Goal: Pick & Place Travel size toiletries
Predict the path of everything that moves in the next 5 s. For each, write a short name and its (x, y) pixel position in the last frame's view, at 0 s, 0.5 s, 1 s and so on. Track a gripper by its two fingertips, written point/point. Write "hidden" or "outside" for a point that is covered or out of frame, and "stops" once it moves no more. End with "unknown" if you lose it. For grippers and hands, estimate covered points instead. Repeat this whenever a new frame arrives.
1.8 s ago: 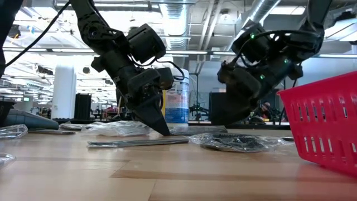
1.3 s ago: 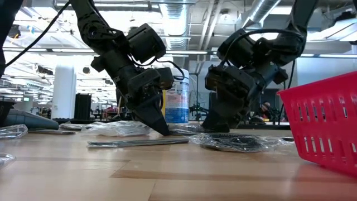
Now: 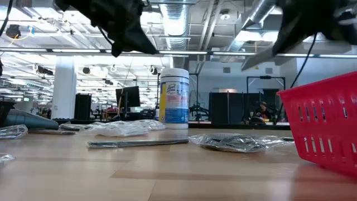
black comb: (264, 56) (301, 56) (336, 59) (338, 109) (335, 150) stops
robot's left gripper: (155, 51)/(155, 51) (143, 26)/(143, 26) (137, 19)/(137, 19) (137, 19)/(137, 19) (137, 19)/(137, 19) (135, 19)/(135, 19) (125, 48)/(125, 48) (132, 59)/(132, 59) (138, 71)/(138, 71) (115, 90)/(115, 90) (114, 90)/(114, 90)
robot's right gripper: (275, 60)/(276, 60) (330, 18)/(330, 18) outside outside outside outside (214, 11)/(214, 11) (219, 35)/(219, 36) (201, 40)/(201, 40) (193, 44)/(193, 44) (193, 45)/(193, 45)

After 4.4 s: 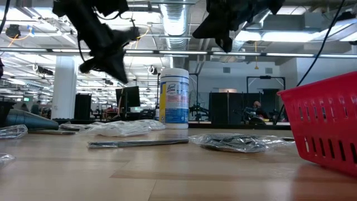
blue-gray travel bottle: (31, 120) (31, 120) (31, 120) (31, 120) (31, 120) (31, 120) (31, 120) (31, 120) (31, 120) (34, 121) (43, 121)
thin flat nail file: (50, 132) (50, 132) (50, 132) (50, 132) (50, 132) (50, 132) (50, 132) (50, 132) (51, 132) (63, 132) (72, 132)
robot's left gripper: (126, 83)/(126, 83) (114, 90)/(114, 90) (114, 90)/(114, 90) (119, 87)/(119, 87) (126, 68)/(126, 68) (87, 73)/(87, 73) (32, 88)/(34, 88) (36, 94)/(45, 96) (32, 107)/(42, 112) (19, 130)/(31, 132) (39, 131)/(51, 132)
robot's right gripper: (193, 41)/(193, 41) (193, 45)/(193, 45) (193, 46)/(193, 46) (193, 46)/(193, 46) (193, 46)/(193, 46) (181, 19)/(181, 19) (180, 3)/(180, 3) stops

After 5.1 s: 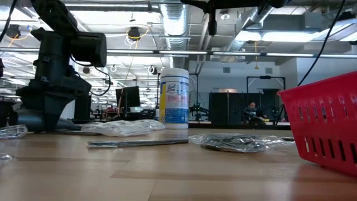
blue-gray travel bottle: (44, 121) (44, 121) (40, 108) (42, 83) (45, 59) (15, 53) hidden hidden hidden hidden hidden
robot's left gripper: (39, 131)/(50, 132) (41, 129)/(51, 130) (37, 118)/(48, 116) (37, 100)/(50, 95) (44, 71)/(57, 65) outside/(17, 49) outside outside outside outside outside
robot's right gripper: (180, 4)/(180, 4) (180, 4)/(180, 4) (180, 4)/(180, 4) (180, 4)/(180, 4) (180, 3)/(180, 3) outside outside outside outside stops

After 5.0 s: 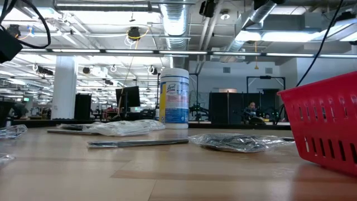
robot's left gripper: outside outside (2, 63)/(20, 48) (51, 55)/(65, 38) (97, 37)/(106, 17) (113, 26)/(120, 4) (115, 23)/(121, 1) (118, 20)/outside (118, 20)/outside (122, 23)/(128, 1) (139, 25)/(145, 1)
robot's right gripper: outside outside outside (295, 30)/(295, 30) (354, 84)/(354, 84) (334, 107)/(334, 107) (334, 126)/(334, 126) (312, 138)/(312, 138) (272, 118)/(272, 118) (285, 85)/(285, 85) (315, 102)/(315, 103)

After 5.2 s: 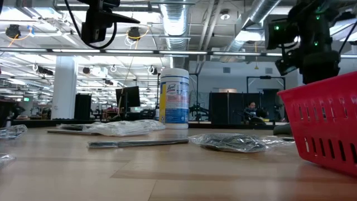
dark gray travel bottle: (302, 128) (302, 128) (302, 128) (286, 128) (228, 117) (200, 125) stops
robot's left gripper: (140, 21)/outside (142, 22)/outside (143, 21)/outside (143, 20)/outside (144, 21)/outside (149, 43)/(155, 23) (174, 48)/(180, 30) (183, 55)/(189, 41) (198, 74)/(203, 64) (199, 87)/(199, 82) (214, 97)/(217, 93)
robot's right gripper: (322, 111)/(320, 111) (323, 125)/(322, 124) (316, 139)/(315, 136) (286, 142)/(282, 141) (223, 106)/(216, 109) (216, 104)/(213, 106) (229, 93)/(227, 96) (236, 50)/(237, 55) (218, 1)/(219, 8) outside/(222, 2) outside

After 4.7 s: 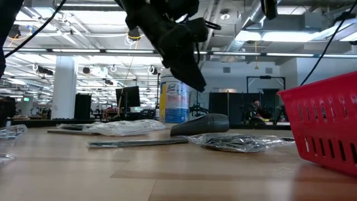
dark gray travel bottle: (200, 125) (200, 125) (200, 125) (200, 125) (200, 125) (200, 125) (200, 125) (199, 125) (196, 125) (191, 125) (182, 108)
robot's left gripper: (202, 90)/(204, 86) (223, 99)/(226, 96) (215, 109)/(218, 107) (214, 111)/(217, 110) (211, 123)/(214, 123) (210, 125)/(213, 126) (210, 127)/(212, 128) (209, 128)/(211, 129) (197, 138)/(199, 140) (197, 138)/(200, 139) (190, 120)/(197, 118)
robot's right gripper: outside outside outside outside outside (258, 19)/(258, 24) (267, 37)/(266, 41) (271, 36)/(269, 40) stops

